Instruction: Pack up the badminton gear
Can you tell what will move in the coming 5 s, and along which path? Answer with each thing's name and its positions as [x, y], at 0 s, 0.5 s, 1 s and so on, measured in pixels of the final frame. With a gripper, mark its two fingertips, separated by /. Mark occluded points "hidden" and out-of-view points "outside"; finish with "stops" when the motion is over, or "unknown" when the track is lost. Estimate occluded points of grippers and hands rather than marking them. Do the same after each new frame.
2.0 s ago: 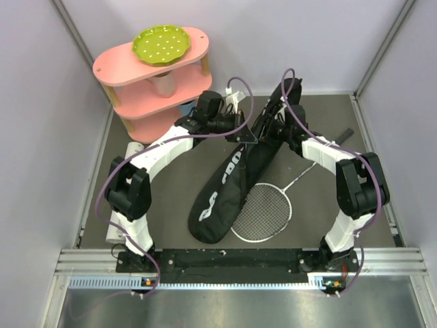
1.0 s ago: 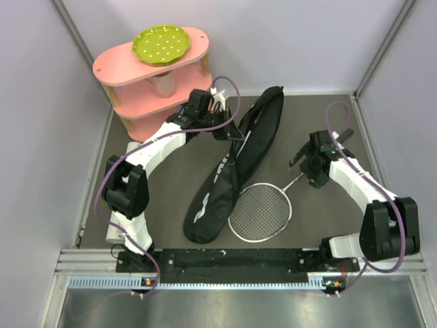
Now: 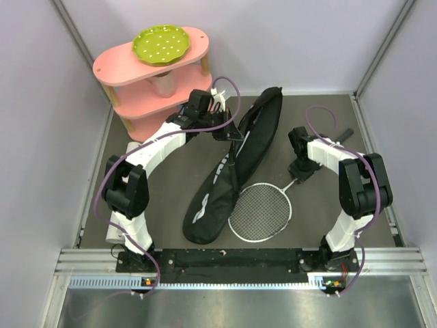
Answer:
black Crossway racket bag: [229, 172] [227, 171] [233, 166] [240, 160] [248, 155] [247, 153] [245, 156] [246, 156] [246, 157] [245, 167] [249, 180]
white badminton racket with black grip: [279, 196] [286, 198] [291, 167] [293, 132] [294, 97] [285, 107] [278, 136] [267, 149] [258, 158] hidden hidden
white-shafted badminton racket: [229, 171] [227, 170] hidden hidden hidden [240, 157] [239, 158] [240, 157] [240, 157] hidden hidden
robot's left gripper: [243, 139]/[243, 139] [241, 138]/[241, 138] [240, 137]/[240, 137] [246, 136]/[246, 136] [248, 136]/[248, 136] [250, 134]/[250, 134] [250, 133]/[250, 133] [252, 135]/[252, 135] [255, 133]/[255, 133] [255, 136]/[255, 136] [256, 140]/[256, 140]
robot's right gripper: [295, 179]/[299, 183] [303, 182]/[303, 182] [300, 144]/[300, 144] [305, 91]/[305, 91] [306, 75]/[306, 75] [286, 95]/[286, 95] [278, 130]/[278, 130] [276, 130]/[276, 130] [261, 154]/[263, 156] [276, 140]/[281, 145] [272, 137]/[272, 137]

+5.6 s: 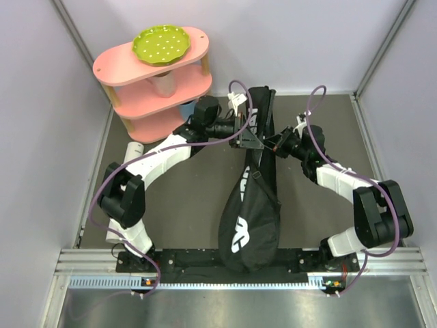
black Crossway racket bag: [253, 194] [252, 199] [251, 206] [249, 211] [250, 212] [251, 214] [248, 212] [245, 208] [243, 206] stops
robot's left gripper: [264, 146]/[264, 146] [260, 148]/[260, 148] [257, 148]/[259, 148] [249, 134]/[263, 135] [249, 133]/[260, 135] [256, 134]/[256, 134] [263, 127]/[263, 127] [267, 126]/[267, 126] [249, 117]/[263, 117] [246, 192]/[259, 204] [273, 232]/[283, 245]
robot's right gripper: [260, 142]/[260, 142] [265, 146]/[265, 146] [258, 154]/[258, 154] [254, 159]/[254, 159] [254, 159]/[254, 159] [256, 164]/[256, 164] [260, 160]/[260, 160] [249, 160]/[249, 160] [259, 153]/[266, 158] [267, 170]/[278, 175] [278, 186]/[290, 194]

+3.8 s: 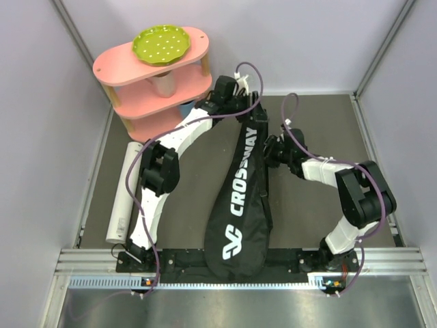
black Crossway racket bag: [243, 206] [242, 207] [240, 207] [239, 207] [234, 207] [230, 206] [228, 201] [228, 199] [231, 198] stops
robot's left gripper: [259, 120]/[268, 119] [237, 158]/[252, 164] [266, 221]/[279, 237] [263, 235]/[275, 247] [256, 236]/[264, 243] [251, 237]/[251, 237] [244, 224]/[244, 224] stops
robot's right gripper: [252, 156]/[257, 159] [264, 160]/[272, 165] [273, 188]/[285, 194] [283, 189]/[295, 197] [283, 196]/[295, 204] [275, 205]/[285, 210] [260, 220]/[264, 219] [249, 221]/[251, 216] [247, 218]/[248, 210] [247, 220]/[247, 213] [246, 219]/[246, 216]

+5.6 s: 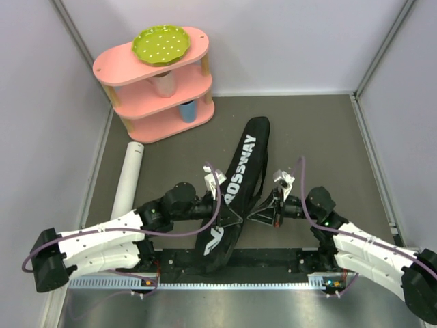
black Crossway racket bag: [232, 198] [229, 196] [221, 197] stops
robot's left gripper: [242, 220]/[242, 220] [236, 219]/[236, 219] [227, 223]/[227, 223] [226, 222]/[226, 222] [226, 223]/[226, 223] [225, 224]/[225, 224] [225, 225]/[225, 225] [223, 221]/[223, 221] [218, 197]/[233, 207] [229, 185]/[238, 191] [230, 188]/[230, 188]
robot's right gripper: [247, 215]/[247, 215] [255, 183]/[255, 183] [262, 158]/[262, 158] [256, 198]/[263, 193] [246, 191]/[251, 184] [243, 192]/[244, 186] [242, 186]/[243, 185] [242, 183]/[242, 183] [241, 182]/[241, 182] [241, 183]/[241, 183] [248, 177]/[248, 177]

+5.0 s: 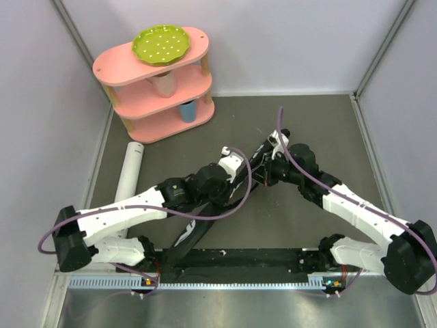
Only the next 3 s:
black Crossway racket bag: [221, 200] [215, 205] [210, 208] [211, 208] [226, 194] [247, 179] [247, 184]
robot's left gripper: [229, 189]/[229, 189] [213, 197]/[213, 197] [208, 200]/[208, 200] [207, 203]/[207, 203] [228, 180]/[228, 180] [261, 162]/[268, 169] [236, 146]/[249, 155]
robot's right gripper: [250, 175]/[250, 175] [266, 161]/[266, 161] [288, 151]/[288, 151] [291, 150]/[291, 150] [298, 143]/[311, 146] [307, 144]/[321, 146] [314, 146]/[333, 146]

